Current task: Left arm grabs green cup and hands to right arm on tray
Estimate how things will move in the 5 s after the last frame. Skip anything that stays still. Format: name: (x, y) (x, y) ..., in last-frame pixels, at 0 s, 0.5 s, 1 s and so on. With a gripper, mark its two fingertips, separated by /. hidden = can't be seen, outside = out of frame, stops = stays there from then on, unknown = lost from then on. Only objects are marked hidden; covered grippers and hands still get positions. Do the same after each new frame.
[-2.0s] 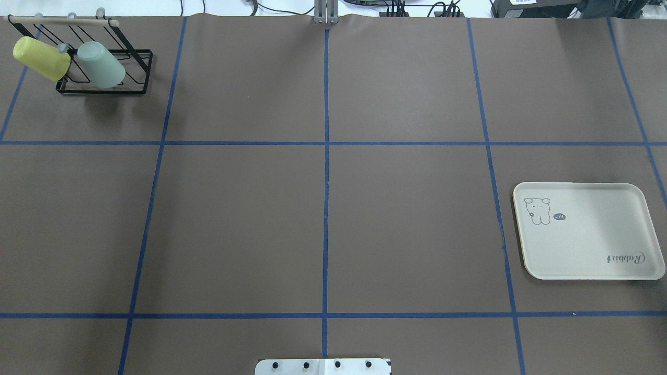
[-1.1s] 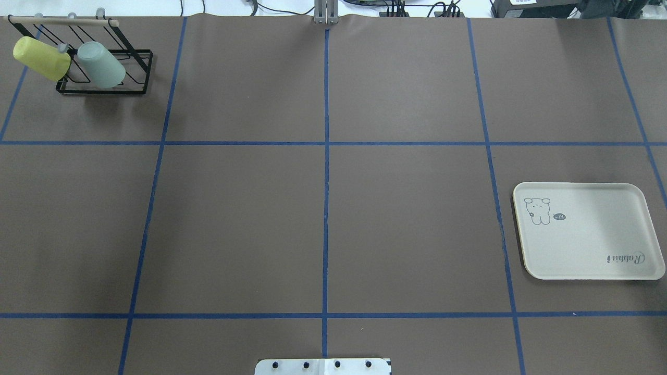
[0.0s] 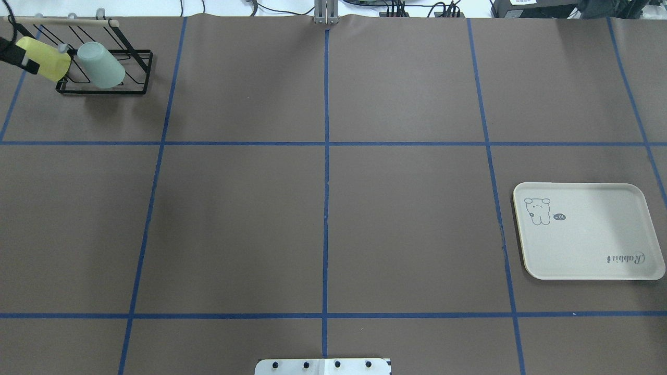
pale green cup: (101, 65) (101, 65) (101, 65) (103, 65) (104, 64) (93, 56) (75, 52) (107, 52) (174, 66) (250, 88) (325, 110)
robot's left gripper: (9, 51)/(47, 60) (54, 27)/(93, 38) (73, 42)/(112, 50) (73, 50)/(111, 58) (80, 56)/(106, 61) (64, 40)/(91, 44) (40, 41)/(70, 46) (71, 41)/(103, 37) (164, 70)/(190, 50) (255, 96)/(274, 62) (320, 137)/(331, 95)
robot's right gripper: outside outside outside outside outside outside outside outside (660, 141)/outside (583, 102)/(609, 109) (505, 84)/(536, 103)

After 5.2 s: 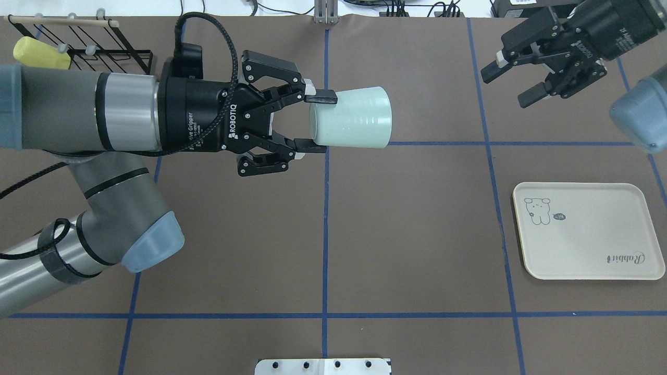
pale green cup: (351, 118) (340, 116) (328, 114) (318, 99) (326, 102) (339, 114) (352, 122) (361, 124) (363, 125) (377, 129) (421, 145)
robot's left gripper: (325, 143)/(335, 100) (327, 138)/(333, 92) (309, 144)/(309, 95) (297, 133)/(290, 80) (310, 137)/(301, 84) (321, 152)/(313, 100) (332, 158)/(325, 105) (341, 160)/(334, 106) (344, 158)/(336, 105) (332, 164)/(318, 87) (307, 134)/(293, 59)
robot's right gripper: (484, 80)/(518, 103) (415, 86)/(447, 119) (394, 82)/(418, 129) (395, 94)/(410, 141) (381, 119)/(389, 161) (377, 121)/(382, 163) (378, 123)/(382, 163) (381, 137)/(382, 161) (383, 148)/(383, 152) (394, 148)/(394, 150) (439, 159)/(438, 160)

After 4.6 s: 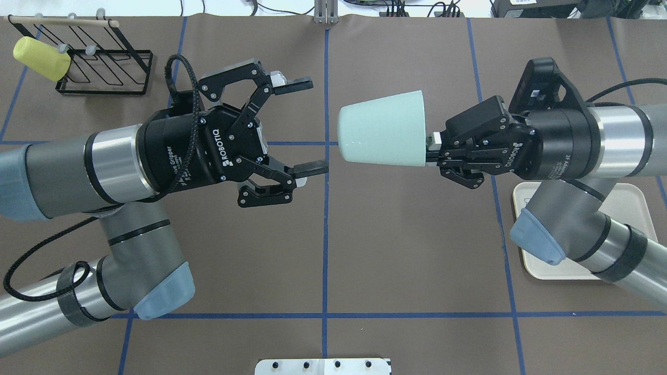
pale green cup: (384, 130) (433, 149) (506, 147) (570, 149) (593, 162) (601, 193) (603, 211) stops
robot's left gripper: (327, 161)/(312, 84) (302, 127)/(294, 56) (256, 106)/(279, 53) (203, 93)/(241, 58) (133, 97)/(184, 76) (119, 101)/(170, 81) (117, 104)/(168, 83) (118, 104)/(169, 84) (104, 107)/(156, 90) outside/(47, 142) outside
robot's right gripper: (403, 151)/(403, 153) (449, 162)/(449, 163) (517, 158)/(518, 159) (591, 149)/(592, 150) (614, 167)/(615, 167) (618, 192)/(620, 192) (619, 214)/(621, 214) (613, 212)/(617, 211) (619, 190)/(652, 188) (666, 163)/outside outside

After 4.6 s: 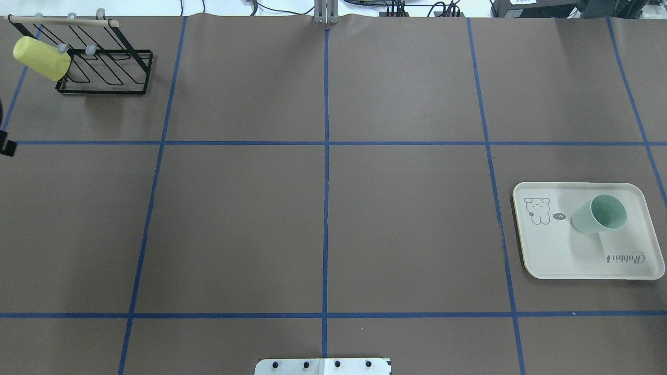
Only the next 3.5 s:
robot's left gripper: outside/(11, 150) outside outside outside outside outside stops

